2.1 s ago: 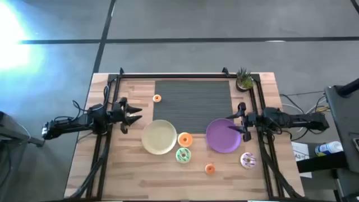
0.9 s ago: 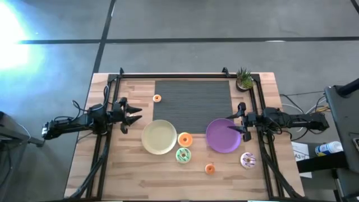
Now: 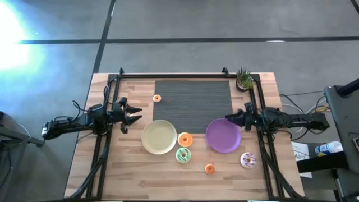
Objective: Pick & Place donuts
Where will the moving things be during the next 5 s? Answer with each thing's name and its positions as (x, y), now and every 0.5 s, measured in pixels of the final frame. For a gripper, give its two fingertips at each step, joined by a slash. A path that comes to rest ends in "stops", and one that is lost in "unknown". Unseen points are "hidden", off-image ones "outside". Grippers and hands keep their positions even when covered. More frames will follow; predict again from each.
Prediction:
white donut with purple stripes: (248, 160) (248, 160) (248, 160) (248, 160) (248, 160) (248, 160) (247, 160) (230, 143) (228, 138) stops
robot's right gripper: (226, 119)/(225, 117) (227, 108)/(225, 109) (221, 110)/(222, 111) (238, 135)/(242, 131) (250, 150)/(249, 144) (249, 159)/(248, 152) (247, 159)/(246, 155) (231, 146)/(231, 145) (229, 139)/(232, 135) (226, 134)/(228, 127) (215, 132)/(218, 126)

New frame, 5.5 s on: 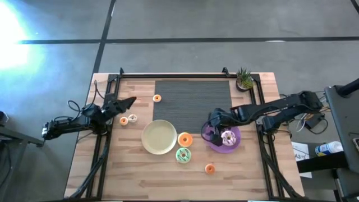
green striped donut: (183, 155) (183, 155) (183, 155) (183, 155) (183, 155) (185, 155) (194, 148) (215, 128) hidden hidden hidden
robot's left gripper: (137, 99)/(136, 99) (143, 110)/(143, 110) (145, 119)/(145, 120) stops
robot's right gripper: (206, 134)/(207, 127) (199, 145)/(198, 137) (193, 165)/(189, 157) (187, 167)/(184, 159) (184, 163)/(182, 155) (186, 164)/(183, 157) (193, 153)/(193, 153) (213, 133)/(214, 132) (214, 129)/(217, 127) (212, 133)/(217, 127) (188, 144)/(188, 135)

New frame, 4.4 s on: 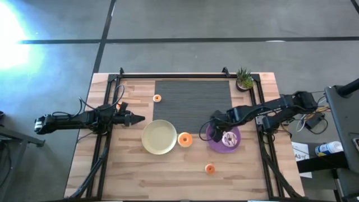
large pink-frosted orange donut: (185, 140) hidden hidden (185, 140) hidden (171, 94) (169, 104) (167, 114) (167, 116) (167, 112) (168, 112)
robot's left gripper: (145, 119)/(145, 120) (145, 119)/(145, 119) (145, 119)/(145, 119) (144, 119)/(145, 120) (145, 117)/(146, 118) (143, 104)/(143, 108) (151, 102)/(150, 105) (157, 101)/(154, 103) (161, 102)/(156, 106) (166, 106)/(161, 110) (166, 109)/(163, 112)
robot's right gripper: (215, 133)/(220, 127) (189, 143)/(190, 133) (185, 150)/(184, 142) (185, 147)/(185, 139) (182, 137)/(182, 137) (170, 98)/(171, 98) (171, 103)/(171, 103) (171, 114)/(170, 114) (171, 116)/(170, 116) (170, 110)/(170, 110) (171, 109)/(169, 109)

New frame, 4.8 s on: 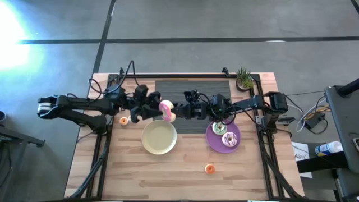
large pink-frosted orange donut: (167, 111) (168, 113) (171, 115) (183, 121) (204, 136) (215, 140) (216, 139) (216, 137) stops
robot's left gripper: (167, 107)/(162, 112) (165, 111)/(164, 112) (167, 113)/(167, 113) (179, 120)/(179, 120) (201, 136)/(201, 136) (215, 139)/(216, 139) (213, 133)/(214, 137) (211, 128)/(213, 133) (195, 114)/(198, 120) (160, 100)/(165, 104) (150, 93)/(155, 95)
robot's right gripper: (170, 110)/(170, 110) (170, 112)/(166, 112) (178, 116)/(173, 117) (196, 114)/(197, 114) (215, 103)/(219, 101) (215, 102)/(219, 100) (219, 98)/(223, 96) (226, 90)/(230, 88) (227, 89)/(231, 87) (215, 99)/(220, 96) (207, 105)/(211, 102)

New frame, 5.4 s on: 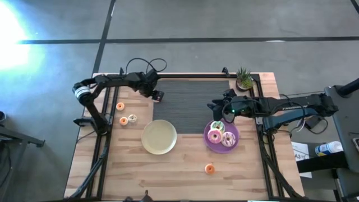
small pink-frosted orange donut: (157, 98) (157, 98) (162, 103) (170, 111) (171, 117) (172, 120) (172, 120) (170, 129) (168, 138) stops
robot's left gripper: (152, 95)/(156, 97) (156, 95)/(156, 96) (165, 97)/(165, 97) (170, 111)/(170, 111) (171, 115)/(171, 115) (173, 118)/(173, 118) (173, 119)/(173, 119) (165, 114)/(167, 115) (151, 108)/(153, 110) (145, 112)/(148, 115) (142, 112)/(145, 115)
robot's right gripper: (207, 105)/(212, 102) (207, 105)/(212, 102) (202, 107)/(205, 102) (188, 117)/(188, 108) (178, 122)/(177, 114) (175, 125)/(174, 117) (174, 123)/(174, 119) (176, 123)/(176, 123) (167, 138)/(167, 138) (169, 142)/(170, 140) (173, 138)/(175, 131)

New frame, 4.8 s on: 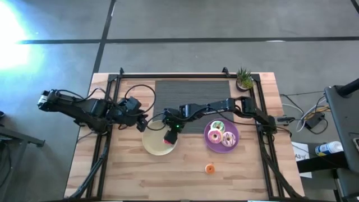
small pink-frosted orange donut: (210, 169) (210, 169) (210, 169) (210, 169) (210, 169) (205, 166) (186, 140) (176, 111) (166, 109) (161, 110) (159, 110)
robot's left gripper: (144, 112)/(147, 115) (140, 113)/(143, 116) (140, 115)/(143, 119) (146, 120)/(148, 123) (146, 121)/(149, 124) (146, 121)/(149, 124) (147, 125)/(150, 128) (157, 118)/(156, 119) (154, 107)/(151, 105) (156, 107)/(153, 103) (161, 109)/(158, 105)
robot's right gripper: (169, 138)/(171, 134) (182, 140)/(181, 132) (210, 165)/(209, 157) (211, 168)/(211, 160) (211, 170)/(211, 163) (209, 171)/(210, 168) (190, 143)/(190, 143) (179, 105)/(179, 105) (166, 107)/(166, 107) (161, 110)/(161, 110) (160, 110)/(160, 110)

